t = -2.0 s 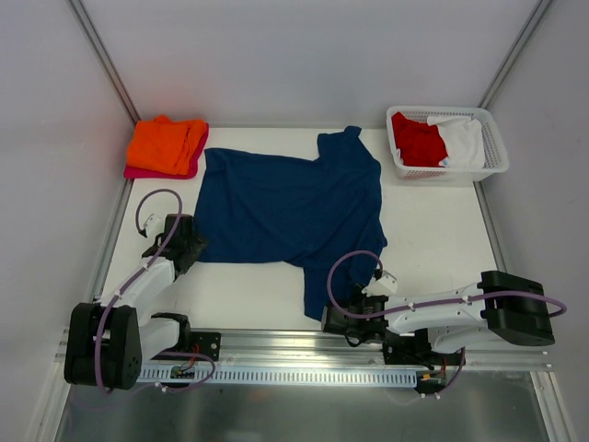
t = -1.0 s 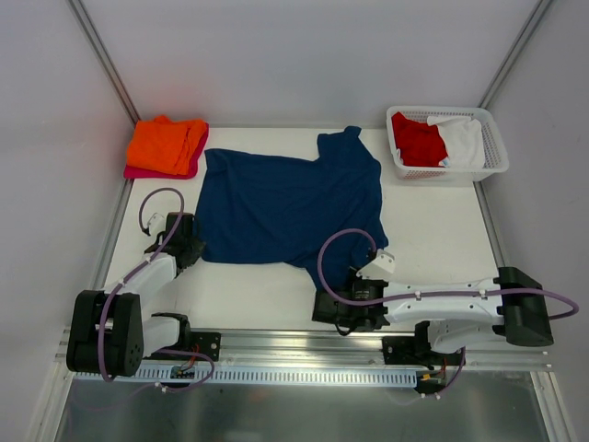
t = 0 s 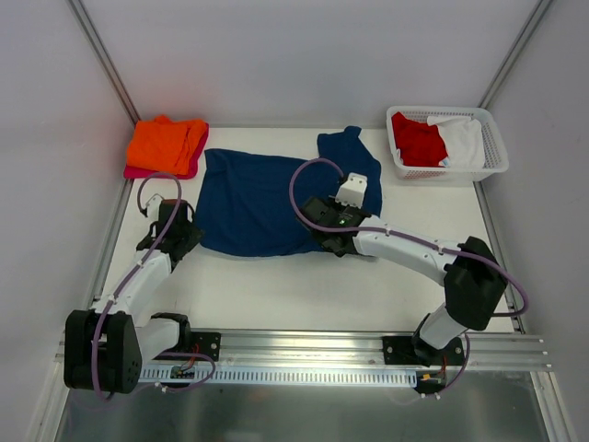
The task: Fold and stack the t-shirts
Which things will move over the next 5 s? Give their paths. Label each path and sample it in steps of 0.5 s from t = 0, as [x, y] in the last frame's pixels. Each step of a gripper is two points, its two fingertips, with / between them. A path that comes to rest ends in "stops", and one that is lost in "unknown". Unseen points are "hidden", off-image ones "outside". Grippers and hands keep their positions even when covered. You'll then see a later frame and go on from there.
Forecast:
dark blue t-shirt: [295, 201] [296, 196] [297, 193] [298, 191] stops
robot's left gripper: [197, 236]/[197, 236] [195, 232]/[195, 232] [195, 225]/[195, 225] [197, 213]/[197, 213] [205, 200]/[205, 200] [209, 188]/[209, 188] [211, 186]/[211, 186] [200, 193]/[224, 179] [199, 181]/[223, 167] [210, 144]/[234, 132] [200, 151]/[223, 138]
robot's right gripper: [347, 217]/[347, 217] [354, 204]/[355, 204] [363, 198]/[363, 198] [360, 185]/[361, 185] [363, 178]/[364, 178] [360, 181]/[361, 181] [360, 178]/[361, 178] [348, 172]/[374, 180] [350, 167]/[377, 174] [352, 114]/[379, 124] [345, 131]/[364, 144]

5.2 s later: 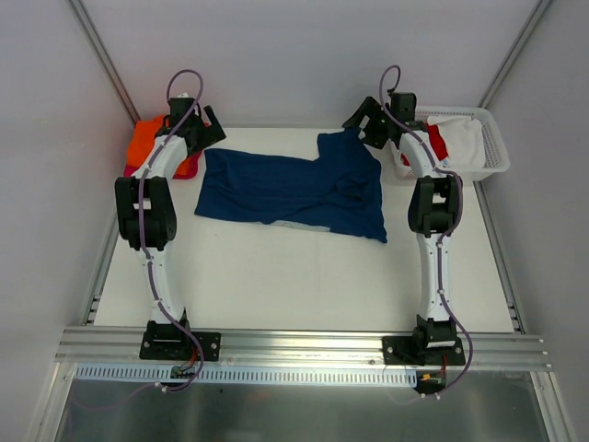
white plastic basket: [447, 143] [447, 143] [447, 143] [447, 143] [448, 141] [452, 136] [456, 130] [453, 136] [450, 142] stops
robot's left gripper: [200, 149]/[223, 137] [207, 149]/[229, 138] [213, 156]/[233, 143] [213, 135]/[231, 119] [214, 139]/[232, 123] [216, 138]/[234, 123] [217, 142]/[236, 127] [217, 143]/[236, 128] [217, 145]/[236, 130] stops
robot's right gripper: [344, 125]/[361, 139] [346, 111]/[361, 125] [350, 105]/[366, 121] [341, 98]/[350, 116] [347, 122]/[363, 140] [354, 113]/[376, 125] [370, 101]/[393, 113] [353, 124]/[376, 137] [350, 143]/[372, 155] [349, 138]/[371, 151] [349, 136]/[371, 148]

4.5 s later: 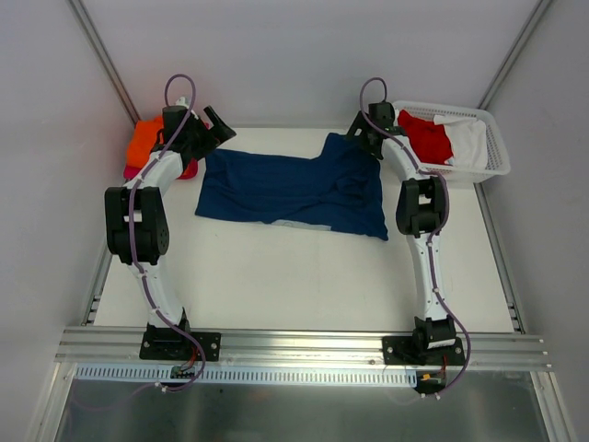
robot's left gripper: [215, 147]/[235, 133] [215, 147]/[235, 133] [217, 149]/[236, 136] [217, 150]/[237, 136] [217, 152]/[237, 138] [217, 152]/[237, 138] [217, 151]/[237, 137] [217, 152]/[237, 138] [216, 155]/[235, 141] [198, 158]/[217, 141] [203, 159]/[221, 142]
robot's right gripper: [350, 138]/[371, 151] [349, 136]/[370, 148] [351, 138]/[374, 148] [346, 129]/[364, 144] [348, 130]/[367, 143] [352, 132]/[373, 142] [350, 118]/[369, 131] [350, 123]/[367, 137] [353, 122]/[358, 128] [354, 124]/[355, 124] [354, 126]/[354, 126]

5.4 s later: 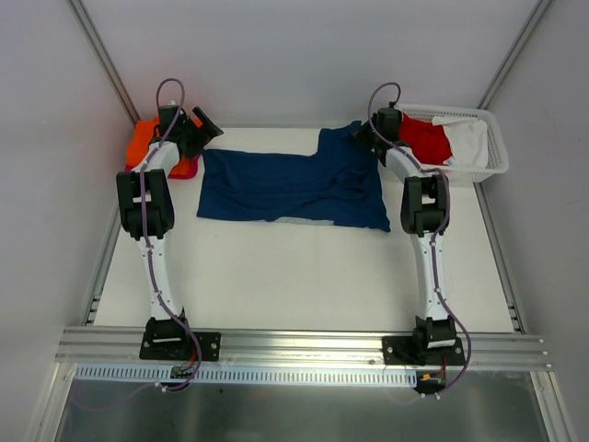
robot's left gripper: [205, 148]/[222, 131] [198, 154]/[216, 138] [203, 151]/[215, 140] [208, 150]/[216, 143] [211, 158]/[219, 150] [214, 154]/[214, 154] stops
robot's right gripper: [354, 131]/[354, 131] [355, 141]/[355, 141] [356, 141]/[356, 141] [356, 141]/[356, 141] [356, 142]/[356, 142] [356, 142]/[356, 142] [357, 145]/[357, 145] [380, 134]/[380, 134] [391, 134]/[391, 134] [355, 124]/[374, 140] [357, 131]/[377, 146]

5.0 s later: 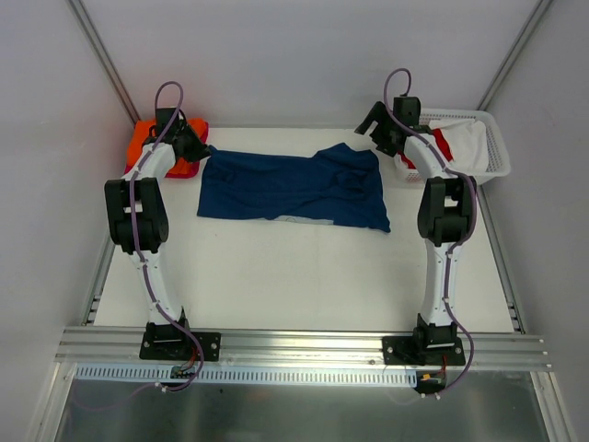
robot's right gripper: [357, 131]/[377, 146] [344, 143]/[365, 157] [353, 153]/[377, 164] [356, 148]/[381, 159] [353, 152]/[377, 163] [354, 153]/[379, 163] [351, 158]/[376, 168] [350, 164]/[370, 172] [365, 172]/[367, 172] stops

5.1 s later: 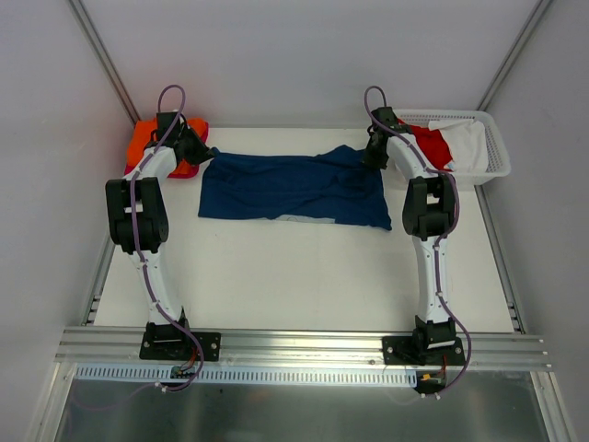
dark blue t-shirt: [295, 187] [295, 187] [295, 187] [295, 187] [295, 186] [293, 188] [293, 191] [294, 195] [295, 198] [297, 202] [299, 207]
robot's left gripper: [216, 154]/[216, 154] [216, 154]/[216, 154] [216, 153]/[216, 153] [216, 153]/[216, 153] [218, 146]/[218, 146] [217, 153]/[217, 153] [213, 152]/[213, 152] [211, 165]/[211, 165] [210, 176]/[210, 176] [210, 185]/[210, 185] [210, 195]/[210, 195]
robot's right gripper: [366, 168]/[368, 169] [364, 165]/[369, 167] [366, 166]/[366, 166] [367, 157]/[367, 157] [366, 148]/[366, 148] [375, 162]/[375, 162] [380, 169]/[380, 169] [382, 187]/[382, 187] [380, 198]/[380, 198] [380, 210]/[380, 210] [380, 218]/[380, 218]

